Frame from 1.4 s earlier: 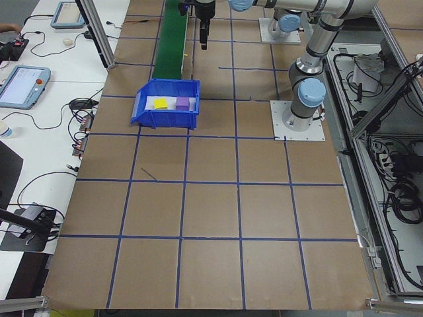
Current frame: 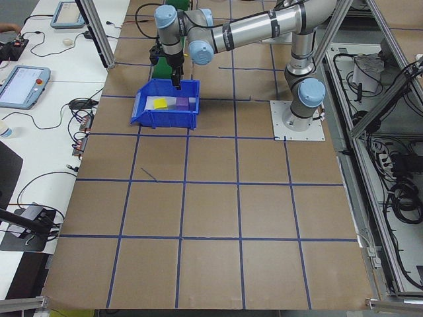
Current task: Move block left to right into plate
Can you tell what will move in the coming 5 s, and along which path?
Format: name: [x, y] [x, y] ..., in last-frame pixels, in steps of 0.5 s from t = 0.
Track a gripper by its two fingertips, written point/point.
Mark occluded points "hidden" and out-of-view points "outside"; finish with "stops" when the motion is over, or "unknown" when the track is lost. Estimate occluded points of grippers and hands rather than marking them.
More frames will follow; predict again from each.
purple block: [182, 103] [182, 102] [182, 101] [181, 97] [174, 81] [168, 64] [168, 62] [168, 62] hidden hidden hidden
robot's left gripper: [178, 89]/[181, 76] [176, 105]/[179, 93] [179, 107]/[180, 103] [178, 98]/[179, 94] [173, 71]/[174, 68] [165, 61]/[166, 56] [165, 70]/[168, 58] [162, 64]/[165, 52] [158, 89]/[158, 76] [159, 103]/[158, 90] [159, 107]/[157, 93]
robot's right gripper: [211, 2]/outside [211, 2]/outside [211, 2]/outside [211, 2]/outside [211, 2]/outside [211, 2]/outside [211, 5]/outside [199, 14]/[199, 7] [181, 18]/[184, 14] [169, 29]/[173, 26] [169, 36]/[172, 33]

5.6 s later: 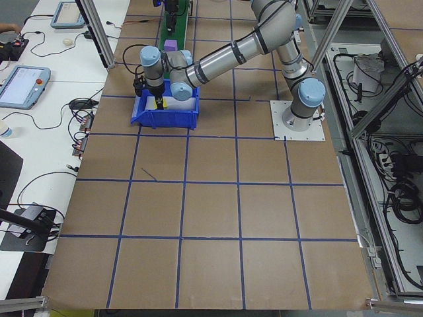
yellow block: [160, 104] [161, 97] [161, 90] [167, 73] [170, 62] [167, 66] [166, 67] [167, 65] [168, 63] [168, 59] [169, 55]
robot's left gripper: [160, 111]/[159, 104] [158, 110]/[158, 104] [160, 94]/[160, 88] [166, 68]/[167, 63] [170, 64]/[171, 59] [165, 70]/[166, 64] [164, 76]/[166, 64] [166, 65]/[168, 53] [187, 49]/[188, 36] [202, 48]/[202, 36] [203, 51]/[205, 39]
robot's right gripper: [170, 38]/[173, 36] [170, 39]/[173, 36] [170, 40]/[174, 37] [173, 45]/[174, 44] [172, 27]/[172, 24] outside outside outside outside outside [190, 2]/outside

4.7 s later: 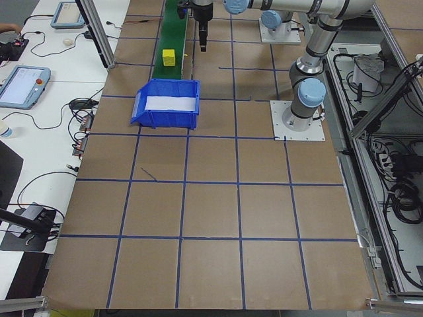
yellow block: [169, 57] [169, 53] [170, 50] [170, 45] [171, 42] [172, 38] [172, 35] [172, 32] hidden hidden hidden
robot's right gripper: outside [184, 6]/[183, 0] [170, 15]/[173, 11] [168, 21]/[171, 18] [169, 24]/[172, 21] [170, 26]/[174, 23] [171, 28]/[175, 25] [171, 28]/[175, 25] [173, 33]/[175, 31] [174, 26]/[174, 24] outside

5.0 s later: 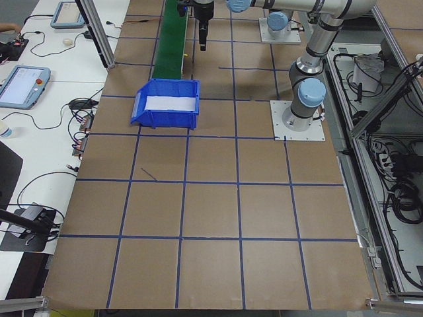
robot's right gripper: outside outside outside outside outside outside outside outside [204, 2]/outside stops

